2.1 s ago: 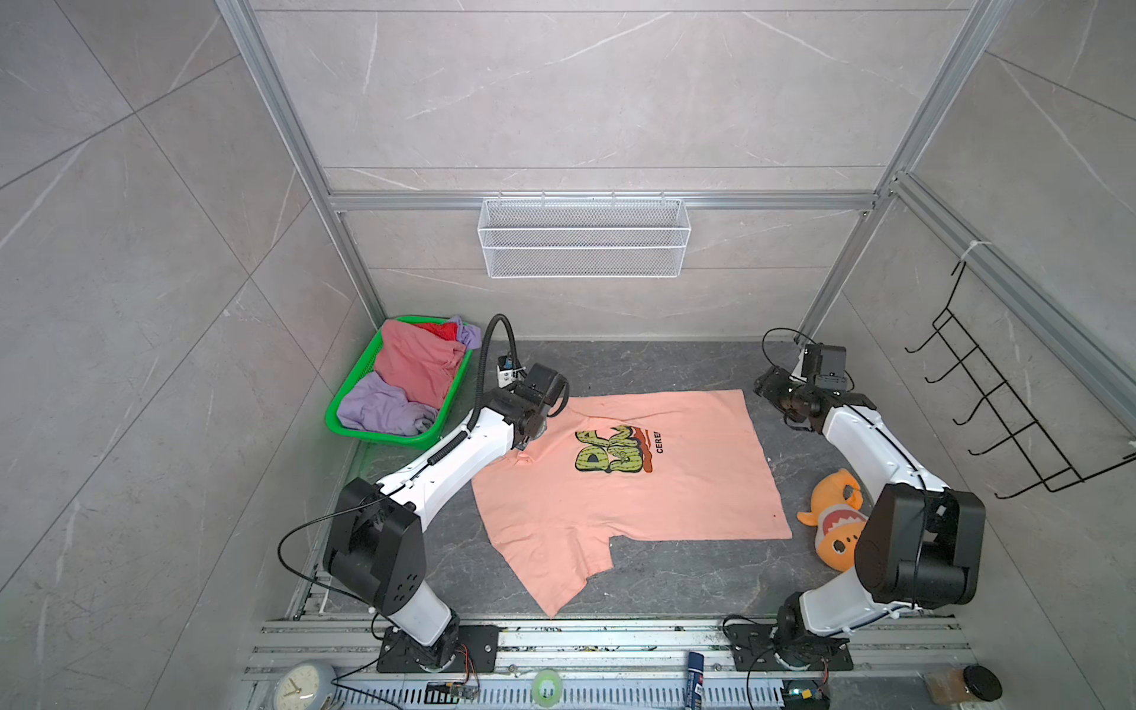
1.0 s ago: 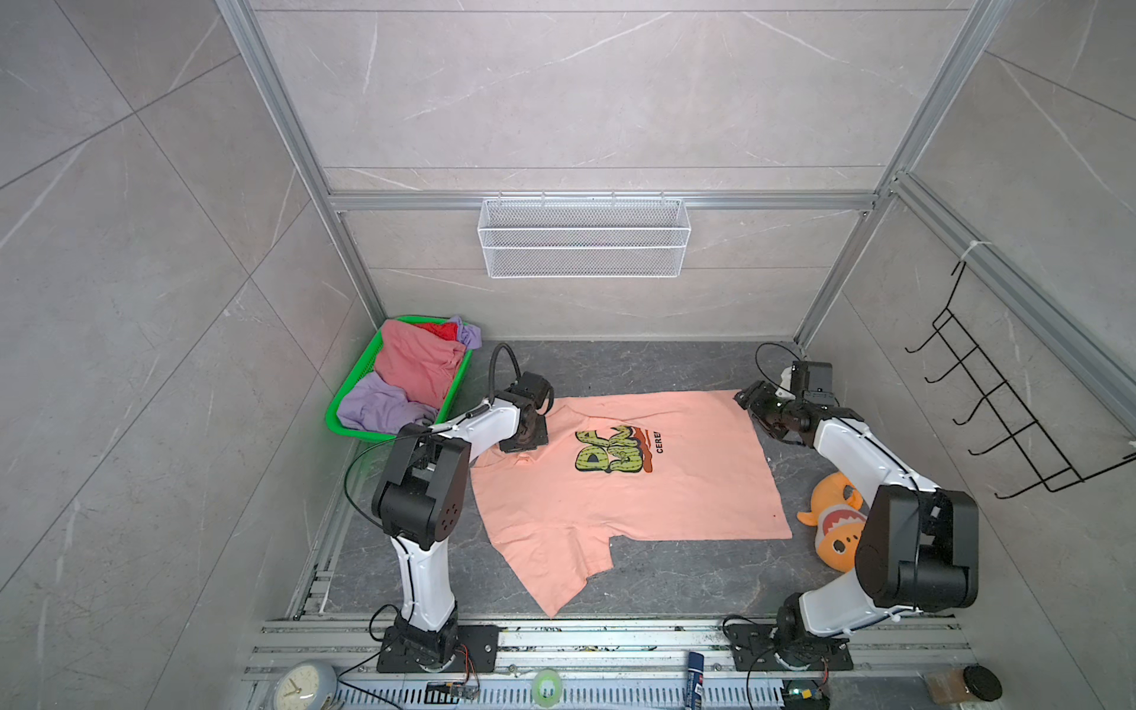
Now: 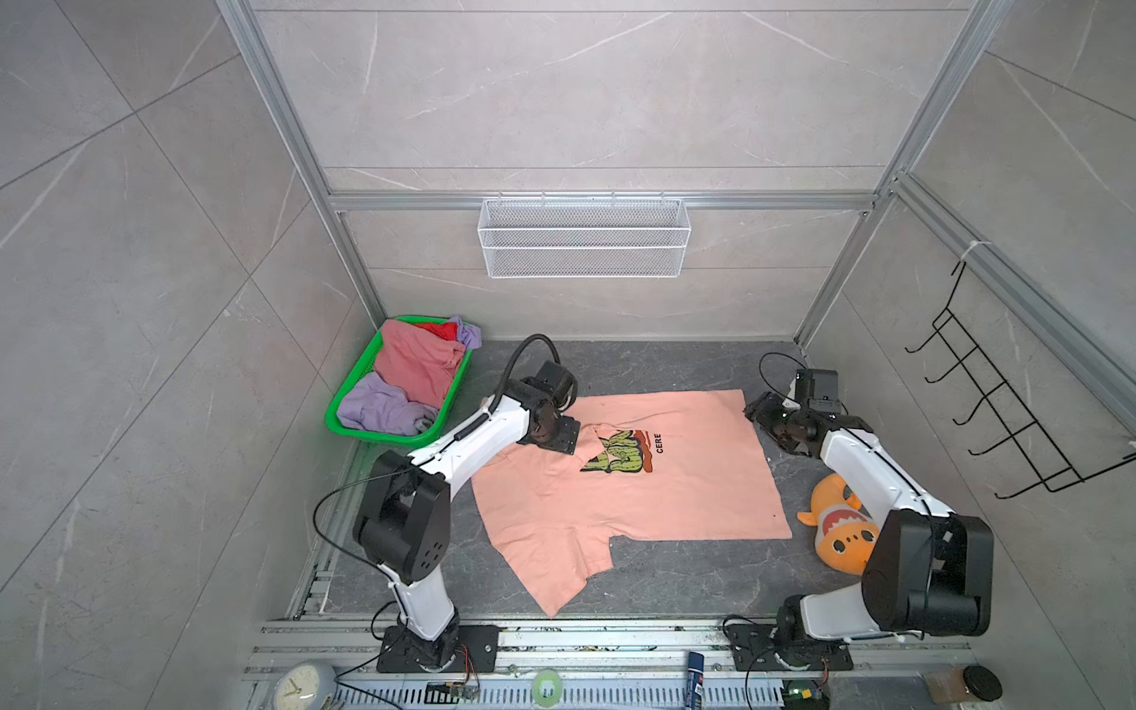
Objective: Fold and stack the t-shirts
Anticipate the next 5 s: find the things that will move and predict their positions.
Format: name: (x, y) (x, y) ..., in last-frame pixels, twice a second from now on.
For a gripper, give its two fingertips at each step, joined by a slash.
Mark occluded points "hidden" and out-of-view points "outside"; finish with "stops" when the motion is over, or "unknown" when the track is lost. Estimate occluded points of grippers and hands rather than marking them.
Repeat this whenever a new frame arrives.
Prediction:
peach printed t-shirt: (618, 479) (618, 479) (618, 474) (618, 445) (618, 433) (618, 433) (618, 433) (618, 433) (618, 432) (619, 430) (624, 426)
left gripper: (570, 454)/(579, 437) (568, 449)/(579, 430) (518, 455)/(551, 430) (522, 421)/(554, 397) (510, 404)/(547, 380) (507, 474)/(550, 449) (517, 532)/(556, 508) (528, 545)/(559, 521) (531, 542)/(557, 519) (539, 509)/(549, 499) (540, 443)/(550, 433)
right gripper: (747, 412)/(774, 442) (734, 405)/(761, 437) (701, 402)/(729, 434) (695, 374)/(719, 404) (712, 364)/(738, 392) (738, 416)/(770, 447) (749, 465)/(784, 500) (748, 480)/(784, 518) (747, 478)/(777, 510) (754, 476)/(764, 488) (759, 455)/(768, 468)

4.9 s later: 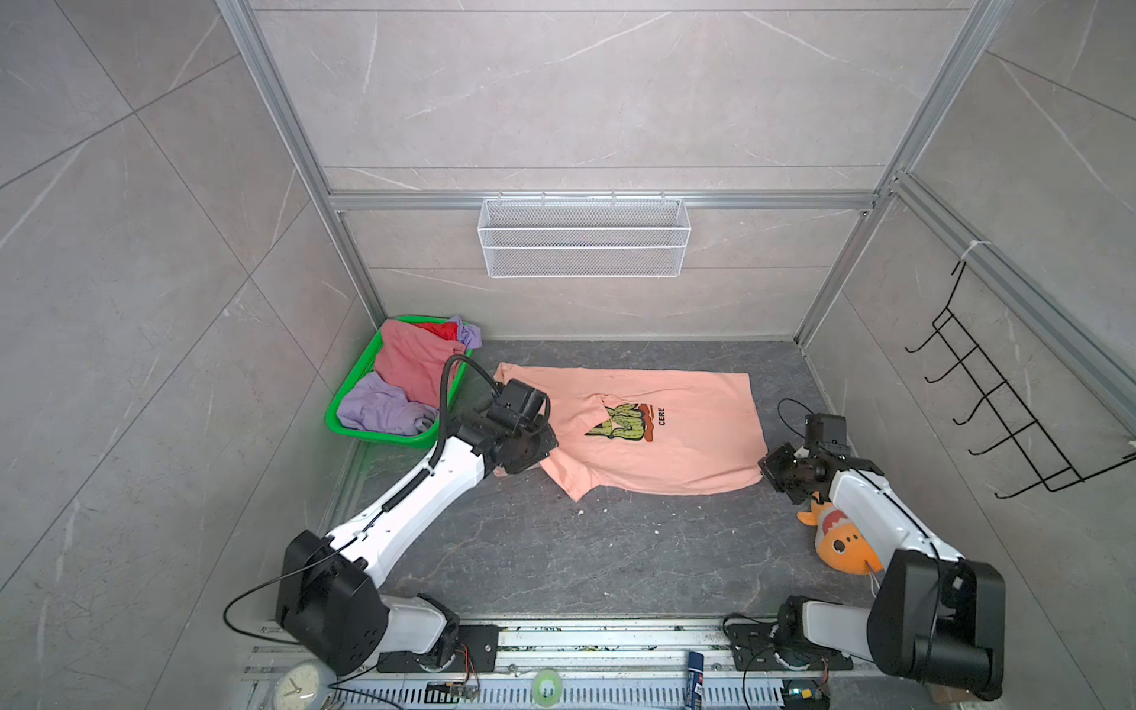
left gripper: (541, 456)/(552, 446) (536, 389)/(543, 382) (531, 364)/(538, 359) (542, 389)/(557, 377) (553, 414)/(576, 396) (560, 425)/(586, 404) (565, 426)/(589, 406) (578, 402)/(601, 382) (553, 400)/(580, 375) (528, 410)/(560, 379) (529, 415)/(560, 384)
right gripper: (760, 463)/(769, 476) (754, 422)/(763, 437) (751, 390)/(761, 406) (763, 405)/(779, 427) (774, 419)/(796, 448) (781, 422)/(805, 454) (783, 425)/(808, 457) (784, 426)/(808, 458) (769, 416)/(795, 452) (716, 390)/(751, 429) (672, 394)/(706, 428)

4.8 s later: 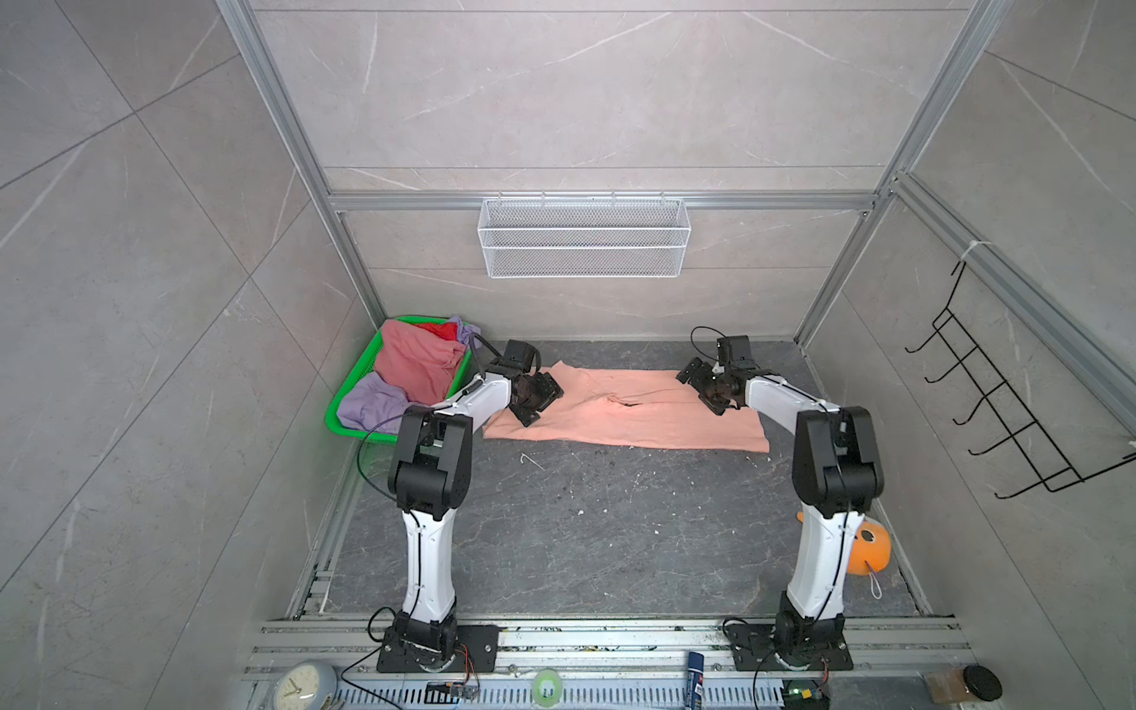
peach printed t-shirt: (623, 408) (623, 420) (598, 456) (577, 483) (577, 483) (592, 474) (618, 460) stops
left gripper: (529, 424)/(561, 392) (529, 404)/(558, 375) (533, 385)/(562, 359) (534, 389)/(565, 365) (538, 401)/(570, 377) (558, 398)/(588, 373) (575, 391)/(605, 366) (549, 425)/(585, 402) (530, 530)/(572, 508) (532, 587)/(571, 565) (542, 589)/(570, 567)
right gripper: (680, 376)/(714, 410) (663, 414)/(697, 449) (602, 453)/(640, 484) (562, 480)/(605, 504) (571, 493)/(611, 515) (592, 489)/(628, 513) (628, 470)/(664, 497) (661, 486)/(700, 517) (683, 533)/(723, 565) (680, 562)/(716, 590) (669, 570)/(697, 592)

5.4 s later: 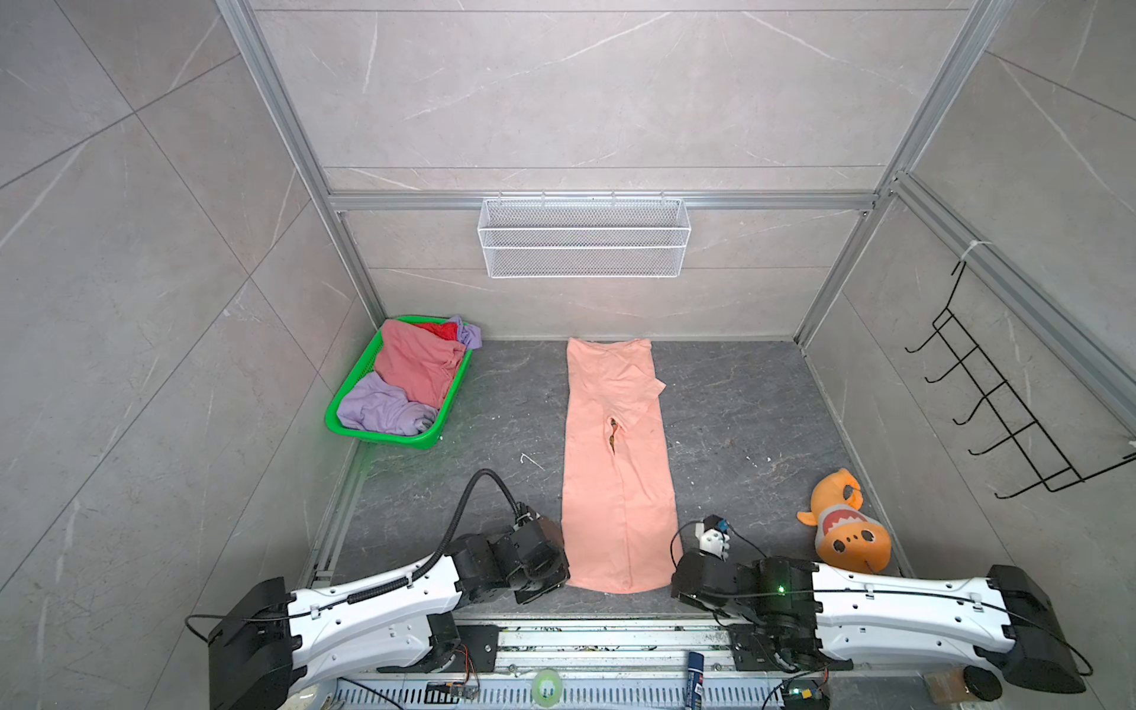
peach printed t-shirt: (618, 470) (616, 433) (616, 424) (616, 422) (616, 421) (616, 421) (616, 421) (616, 421) (616, 428) (614, 459) (612, 463)
left gripper: (557, 584)/(568, 575) (567, 483)/(575, 475) (569, 437)/(579, 430) (557, 437)/(574, 424) (537, 427)/(567, 404) (525, 475)/(559, 448) (531, 517)/(564, 489) (545, 507)/(568, 489) (554, 502)/(568, 494) (550, 525)/(564, 516) (558, 500)/(571, 491)
right gripper: (671, 580)/(680, 589) (644, 491)/(654, 501) (637, 439)/(648, 451) (641, 430)/(657, 446) (645, 416)/(671, 441) (662, 456)/(694, 487) (665, 492)/(696, 527) (660, 491)/(683, 517) (660, 496)/(673, 511) (665, 523)/(675, 534) (657, 491)/(666, 504)

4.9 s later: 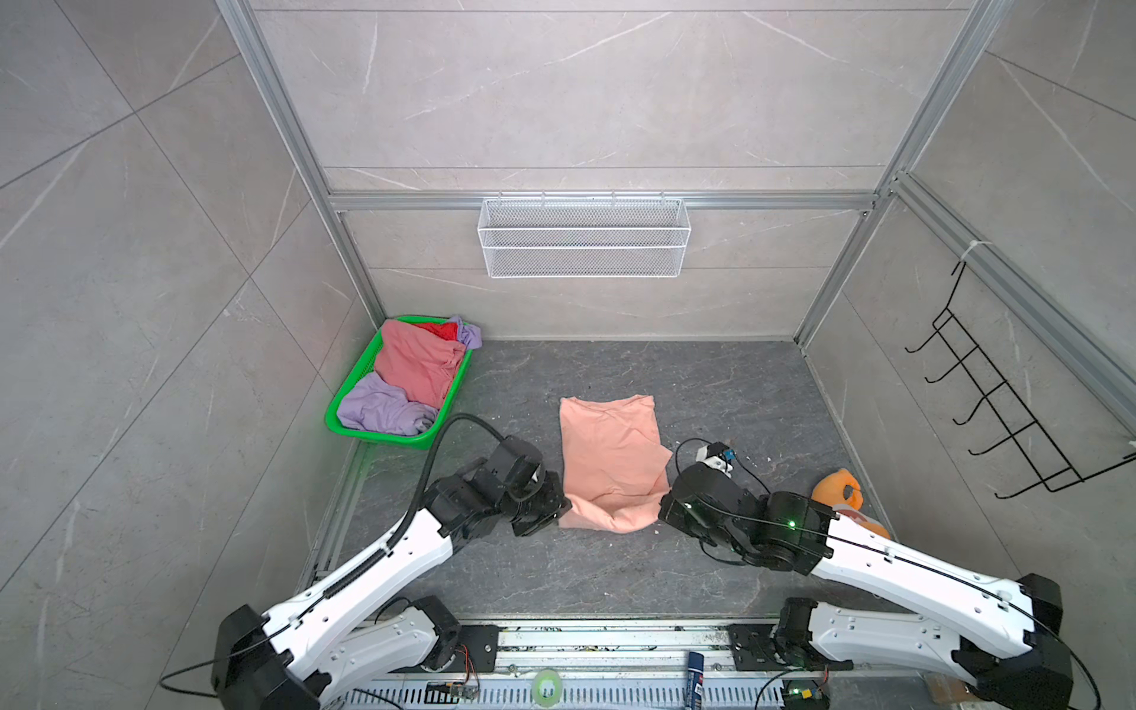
peach printed t-shirt: (612, 465) (611, 452) (612, 440) (614, 427) (617, 415) (619, 410) (620, 410) (639, 417) (728, 442) stops
left gripper: (557, 515)/(570, 506) (561, 440)/(574, 431) (567, 404)/(581, 392) (574, 393)/(591, 377) (581, 382)/(601, 363) (566, 384)/(591, 358) (556, 397)/(587, 375) (555, 416)/(590, 396) (545, 410)/(582, 390) (546, 408)/(589, 386) (541, 398)/(585, 371)
right gripper: (660, 506)/(669, 518) (641, 434)/(651, 446) (640, 403)/(652, 418) (652, 400)/(664, 420) (663, 397)/(677, 422) (667, 392)/(681, 420) (630, 382)/(653, 411) (648, 403)/(676, 431) (737, 428)/(761, 463) (711, 427)/(744, 465) (708, 425)/(742, 463)

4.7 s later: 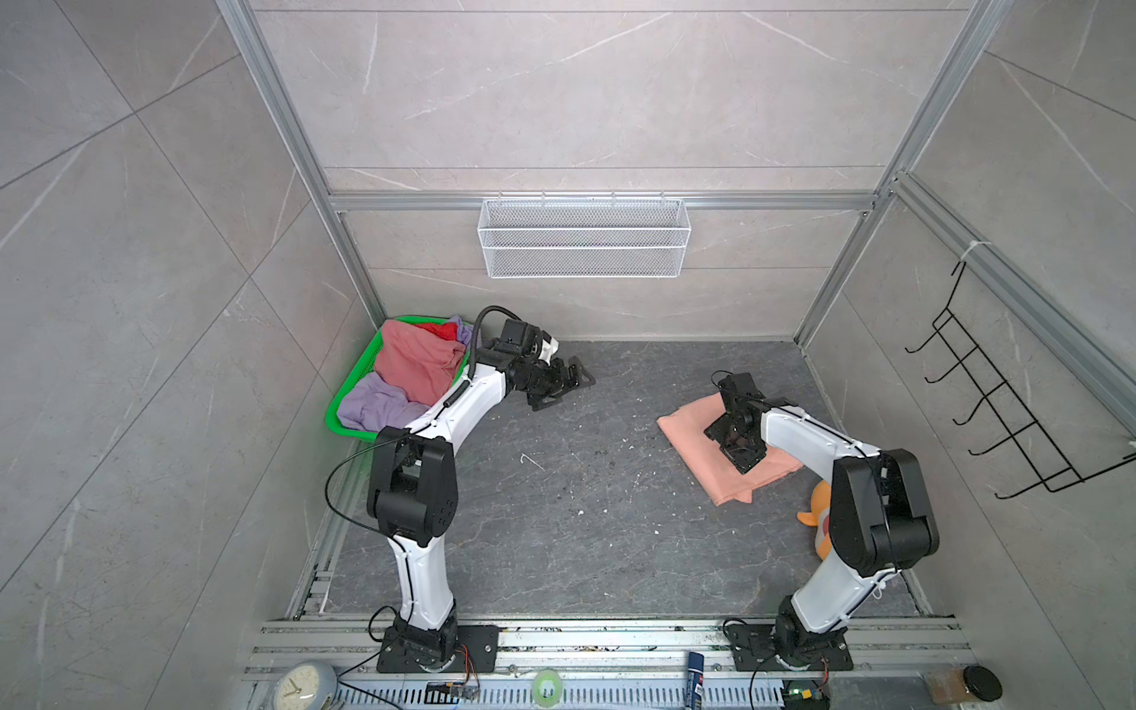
peach printed t-shirt: (730, 444) (737, 431) (761, 394) (761, 397) (760, 401) (759, 403) (757, 403) (776, 403) (785, 388) (779, 375) (780, 388)
left gripper: (547, 405)/(593, 382) (538, 394)/(580, 364) stops
right gripper: (706, 433)/(742, 472) (708, 419)/(742, 456) (749, 382)/(777, 419) (748, 384)/(771, 422) (746, 386)/(765, 424) (744, 383)/(761, 421) (741, 372)/(759, 408) (767, 367)/(781, 404) (783, 356)/(792, 393) (779, 346)/(785, 383) (777, 359)/(786, 397)

